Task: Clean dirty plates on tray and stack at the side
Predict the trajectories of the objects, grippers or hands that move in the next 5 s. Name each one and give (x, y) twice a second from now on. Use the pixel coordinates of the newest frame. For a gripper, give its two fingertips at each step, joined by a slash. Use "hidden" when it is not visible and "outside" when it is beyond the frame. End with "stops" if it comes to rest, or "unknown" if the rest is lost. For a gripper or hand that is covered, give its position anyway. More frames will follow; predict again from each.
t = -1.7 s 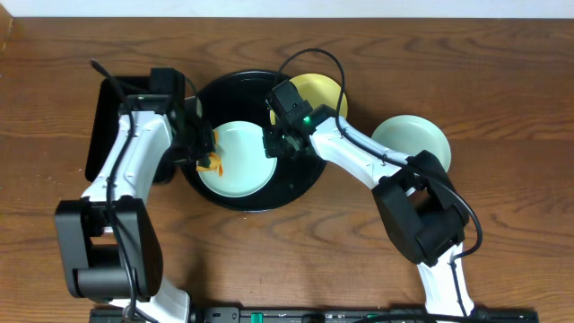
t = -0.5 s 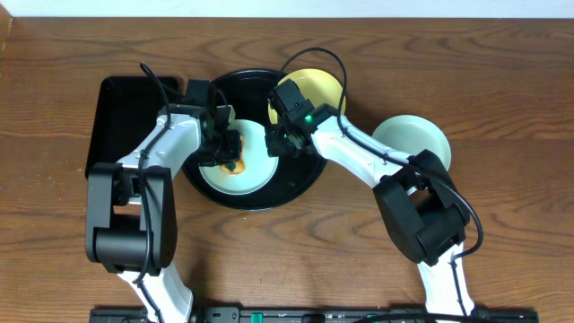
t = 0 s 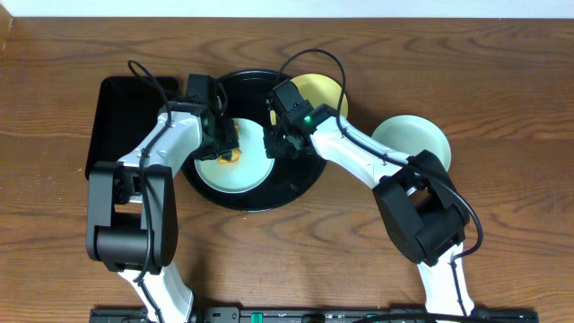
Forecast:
orange and green sponge: (229, 147) (215, 121) (183, 110) (179, 115) stops
pale green plate: (234, 155) (235, 156) (229, 157) (228, 157) (227, 158) (225, 160) (239, 145) (257, 126) hidden (271, 111) (271, 110)
robot's left gripper: (225, 149)/(226, 149) (242, 148)/(243, 147) (178, 117)/(179, 116) (172, 122)/(173, 121) stops
robot's right gripper: (274, 146)/(274, 146) (275, 147)/(275, 147) (266, 148)/(266, 148) (268, 149)/(276, 148) (253, 155)/(265, 152) (259, 148)/(259, 148) (275, 118)/(275, 118) (290, 107)/(290, 107) (283, 102)/(283, 102) (283, 89)/(283, 89) (282, 87)/(282, 87)

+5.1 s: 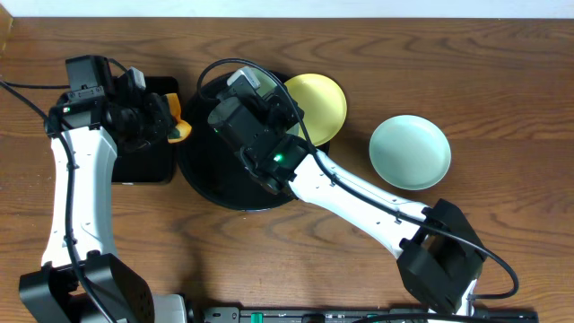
pale green plate: (271, 109) (291, 110) (337, 118) (400, 132) (406, 137) (412, 152) stops
yellow plate: (308, 110) (308, 110) (308, 110) (308, 110) (308, 110) (308, 110) (308, 110) (308, 110) (308, 110) (288, 113) (263, 118)
robot's right gripper: (283, 88)/(283, 88) (303, 96)/(303, 96) (392, 91)/(392, 91) (451, 128)/(451, 128) (443, 143)/(444, 144) (425, 142)/(447, 148) (363, 95)/(384, 96) (327, 96)/(347, 97) (332, 97)/(344, 98) (333, 99)/(333, 99) (301, 100)/(301, 100)

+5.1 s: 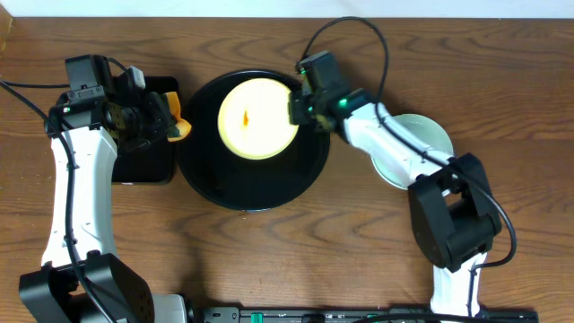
orange and green sponge: (177, 118) (202, 119) (246, 129) (250, 121) (240, 126) (256, 131) (247, 144) (239, 148) (239, 148) (243, 151) (246, 133)
yellow plate: (258, 118) (255, 125) (256, 125) (257, 127) (257, 128) (258, 130) (258, 138) (257, 138) stops
robot's left gripper: (171, 121)/(173, 120) (198, 123)/(200, 123) (241, 131)/(243, 131) (245, 123)/(246, 123) (234, 126)/(235, 126) (253, 135)/(254, 135) (241, 145)/(243, 144) (233, 144)/(235, 143) (234, 144)/(236, 143) (243, 151)/(244, 150) (231, 130)/(232, 130)
robot's right gripper: (294, 105)/(294, 105) (290, 110)/(290, 110) (291, 110)/(291, 110) (292, 112)/(292, 112) (292, 112)/(292, 112) (293, 113)/(293, 113) (293, 112)/(293, 112) (286, 120)/(293, 119) (287, 126)/(289, 126) stops

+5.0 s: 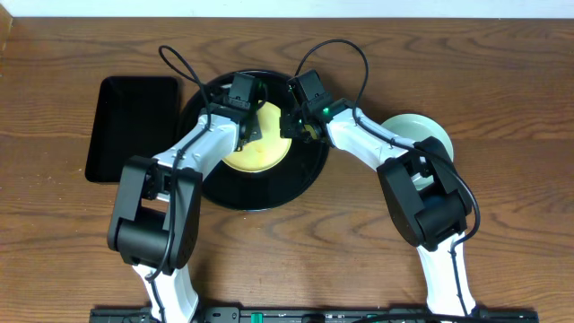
orange and green sponge: (246, 133) (244, 138) (242, 144) (240, 149) (257, 141) (261, 134) (248, 131) (216, 131) (208, 129) (203, 129) (202, 131)
yellow plate: (254, 136) (254, 136) (254, 136) (254, 136) (254, 135) (254, 135) (253, 135) (251, 134) stops
robot's left gripper: (231, 130)/(232, 130) (253, 147)/(255, 147) (230, 120)/(232, 119) (242, 150)/(244, 149) (238, 127)/(240, 126) (250, 155)/(252, 154) (226, 134)/(227, 133) (208, 129)/(209, 128) (198, 131)/(199, 130) stops
robot's right gripper: (288, 126)/(288, 126) (288, 126)/(288, 126) (288, 126)/(288, 126) (288, 126)/(288, 126) (287, 126)/(287, 126) (287, 126)/(287, 126) (287, 126)/(287, 126) (277, 125)/(290, 125) (266, 115)/(284, 115) (277, 118)/(277, 118) (293, 124)/(293, 124)

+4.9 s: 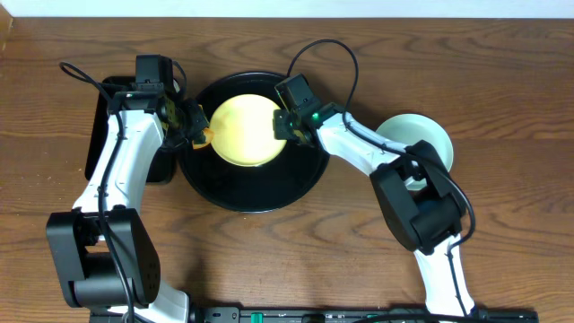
yellow plate: (248, 130) (252, 133) (257, 135) (253, 150) (251, 150) (239, 150) (252, 143) (262, 116) (256, 102) (255, 93) (261, 91)
robot's right gripper: (287, 123)/(287, 123) (302, 110)/(302, 110) (292, 119)/(292, 119) (280, 137)/(295, 135) (269, 134)/(284, 136) (273, 148)/(273, 148) (287, 139)/(287, 139) (301, 102)/(301, 102) (289, 84)/(289, 84) (293, 63)/(293, 63) (288, 61)/(288, 61)

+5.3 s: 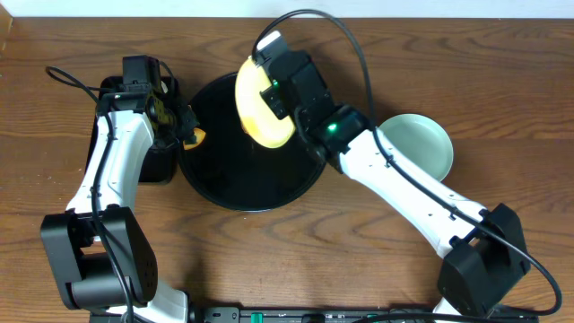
yellow plate: (266, 100) (280, 125) (280, 130) (280, 130) (280, 130) (279, 130) (272, 132) stops
robot's right gripper: (280, 68)/(280, 68) (278, 74)/(278, 74) (300, 90)/(317, 83) (308, 109)/(330, 105) (304, 124)/(322, 123) (305, 124)/(314, 125) (304, 127)/(304, 127) (305, 103)/(305, 103) (301, 108)/(303, 107) (307, 116)/(324, 113) (304, 131)/(313, 130)

